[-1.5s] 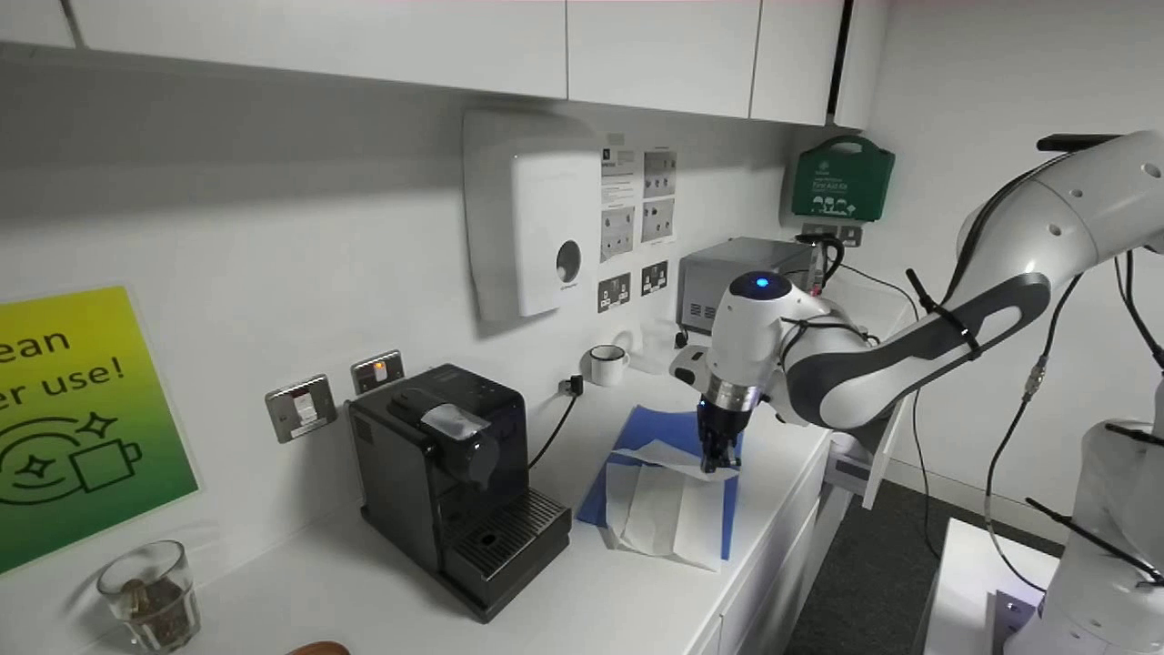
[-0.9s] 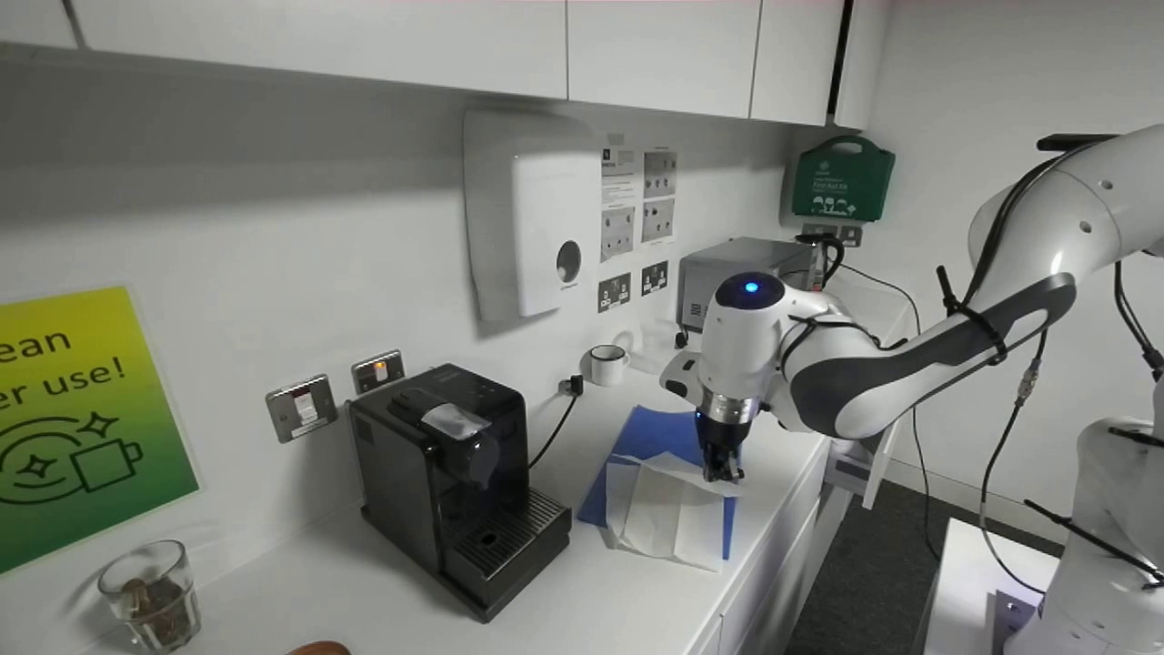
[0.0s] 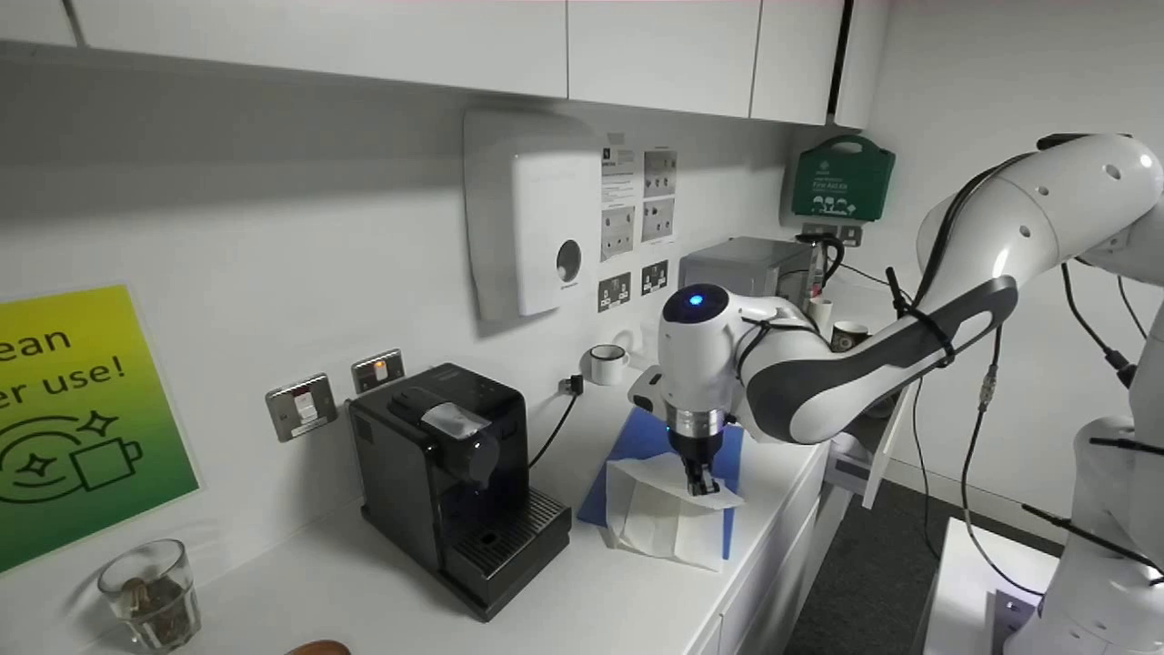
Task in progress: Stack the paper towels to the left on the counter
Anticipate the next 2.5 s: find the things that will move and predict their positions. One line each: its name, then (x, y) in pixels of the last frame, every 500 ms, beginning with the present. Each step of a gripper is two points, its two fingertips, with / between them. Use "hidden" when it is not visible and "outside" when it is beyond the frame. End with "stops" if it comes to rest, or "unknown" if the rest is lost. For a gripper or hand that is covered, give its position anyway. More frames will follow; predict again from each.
white paper towel: (673, 484) (673, 494) (673, 504) stops
gripper: (694, 491)/(695, 491) (687, 503)/(687, 504) (682, 510)/(683, 511) (676, 490)/(688, 522) (679, 455)/(704, 501) (696, 437)/(726, 476)

